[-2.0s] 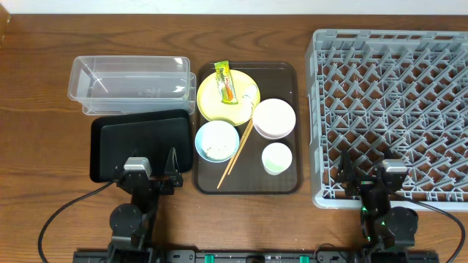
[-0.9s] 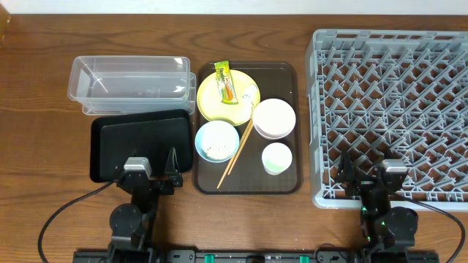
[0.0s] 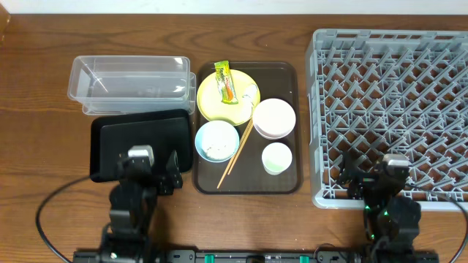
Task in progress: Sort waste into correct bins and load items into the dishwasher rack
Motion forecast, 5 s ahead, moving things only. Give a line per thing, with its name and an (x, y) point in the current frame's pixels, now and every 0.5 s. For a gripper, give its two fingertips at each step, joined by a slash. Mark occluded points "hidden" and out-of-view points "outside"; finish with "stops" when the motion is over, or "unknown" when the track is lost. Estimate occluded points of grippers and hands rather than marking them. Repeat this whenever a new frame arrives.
green and yellow snack wrapper: (226, 83) (226, 83) (226, 83) (226, 83) hidden hidden (156, 79) (161, 85) stops
crumpled white napkin: (248, 102) (248, 102) (248, 102) (248, 102) (248, 102) (248, 102) (248, 102) (248, 102) (248, 102) (245, 100) (230, 94)
robot's left gripper: (139, 153)/(175, 152) (136, 135)/(174, 133) (165, 78)/(200, 79) (208, 78)/(237, 81) (220, 90)/(241, 93) (229, 93)/(229, 93) (165, 75)/(166, 74) (169, 72)/(185, 60) (232, 83)/(252, 89) (238, 99)/(252, 103) (236, 101)/(237, 101)
robot's right gripper: (347, 151)/(384, 154) (350, 135)/(390, 140) (347, 130)/(386, 134) stops

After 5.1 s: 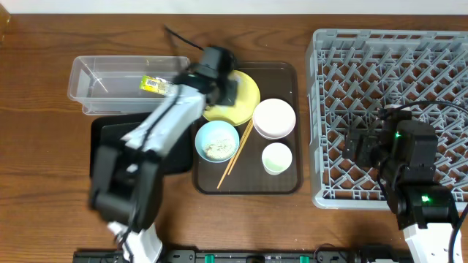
crumpled white napkin: (227, 93) hidden (154, 92) stops
light blue bowl: (217, 141) (217, 141) (217, 141) (217, 141) (217, 141) (214, 139) (197, 140) (177, 141) (163, 139) (152, 137) (149, 136)
pile of white rice: (219, 149) (219, 149) (219, 149) (219, 149) (219, 149) (216, 147) (195, 150) (169, 154) (161, 156) (156, 156) (156, 155)
robot's left gripper: (225, 90)/(225, 90) (154, 84)/(162, 79) (158, 77)/(173, 71) (223, 123)/(238, 125) (234, 142)/(242, 144) (235, 143)/(236, 143) (211, 124)/(212, 124) (180, 132)/(180, 132) (162, 128)/(162, 128) (146, 126)/(146, 126) (139, 123)/(139, 123)

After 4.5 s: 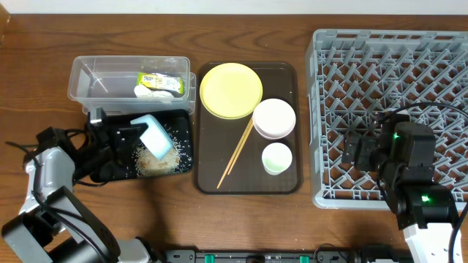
light blue bowl: (152, 137) (149, 136) (147, 134) (159, 128) (206, 135) (217, 144) stops
white cup: (276, 159) (276, 159) (276, 159) (276, 159) (276, 159) (276, 159) (275, 159) (273, 159) (251, 113) (268, 102) (274, 110)
robot's left gripper: (146, 126)/(146, 126) (139, 123)/(139, 123) (138, 122)/(137, 121) (154, 119)/(154, 118) (228, 137)/(229, 137) (235, 146)/(243, 149) (243, 125)/(260, 132) (263, 158)/(267, 159) (241, 113)/(242, 113) (260, 105)/(260, 105) (271, 119)/(271, 119)
robot's right gripper: (346, 136)/(386, 140) (346, 136)/(386, 140) (346, 136)/(386, 140) (346, 136)/(386, 140) (346, 136)/(386, 140) (346, 136)/(386, 141) (346, 136)/(386, 141) (346, 136)/(386, 141) (334, 130)/(372, 128) (284, 142)/(301, 120) (277, 131)/(286, 101)

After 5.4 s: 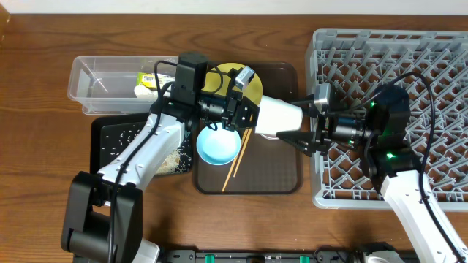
white cup: (279, 117) (277, 119) (306, 119) (374, 132) (386, 137) (379, 142) stops
pale pink bowl: (273, 119) (273, 119) (273, 119) (273, 119) (273, 119) (273, 119) (273, 119) (274, 117) (277, 113) (279, 108) (337, 42)
robot's left gripper: (272, 121)/(272, 121) (271, 121)/(273, 119) (231, 120)/(242, 115) (174, 123)/(193, 121) (170, 124)/(190, 122) (169, 124)/(191, 122) stops
robot's right gripper: (277, 134)/(283, 107) (278, 132)/(282, 111) (302, 127)/(317, 120) (373, 139)/(397, 142) (380, 135)/(403, 140) (366, 137)/(399, 145) (350, 90)/(380, 93) (284, 106)/(300, 101) (286, 114)/(293, 113) (300, 103)/(300, 103) (373, 29)/(373, 29)

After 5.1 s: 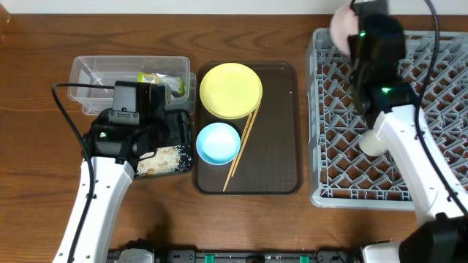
light blue bowl: (218, 144) (218, 144) (218, 144) (218, 144) (218, 144) (218, 145) (232, 138) (302, 76) (389, 41) (408, 51) (395, 56)
pale pink bowl: (349, 29) (359, 38) (351, 50) (343, 58) hidden (331, 70) stops
wooden chopstick: (238, 153) (238, 153) (238, 153) (238, 153) (238, 153) (239, 153) (246, 153) stops
wooden chopstick: (246, 139) (246, 139) (246, 139) (246, 139) (246, 139) (248, 139) (258, 142) (276, 146) (289, 148) stops
robot's left gripper: (168, 127)/(191, 125) (168, 127)/(191, 125) (168, 127)/(191, 125) (168, 127)/(191, 125) (145, 138)/(170, 133) (116, 144)/(142, 132) stops
robot's right gripper: (386, 20)/(386, 20) (382, 34)/(382, 34) (362, 45)/(362, 45) (342, 78)/(348, 76) (287, 88)/(304, 84) (233, 139)/(246, 132) (240, 139)/(240, 139) (331, 68)/(331, 68) (426, 36)/(426, 36) (423, 44)/(423, 44) (407, 48)/(407, 48)

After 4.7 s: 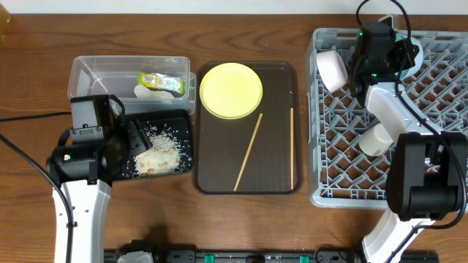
light blue bowl: (403, 56) (390, 56) (377, 72) (378, 74) stops
wooden chopstick: (292, 148) (292, 148) (292, 148) (292, 148) (292, 148) (293, 148) (292, 148) (288, 149) (285, 146) (303, 134) (328, 141)
robot's right gripper: (417, 48)/(417, 48) (399, 50)/(400, 50) (362, 75)/(377, 71) (295, 102)/(312, 98) (271, 134)/(286, 134) (277, 148)/(292, 148) (281, 150)/(296, 151) (283, 153)/(292, 154) (286, 155)/(286, 155) (307, 126)/(307, 126) (327, 138)/(332, 138)

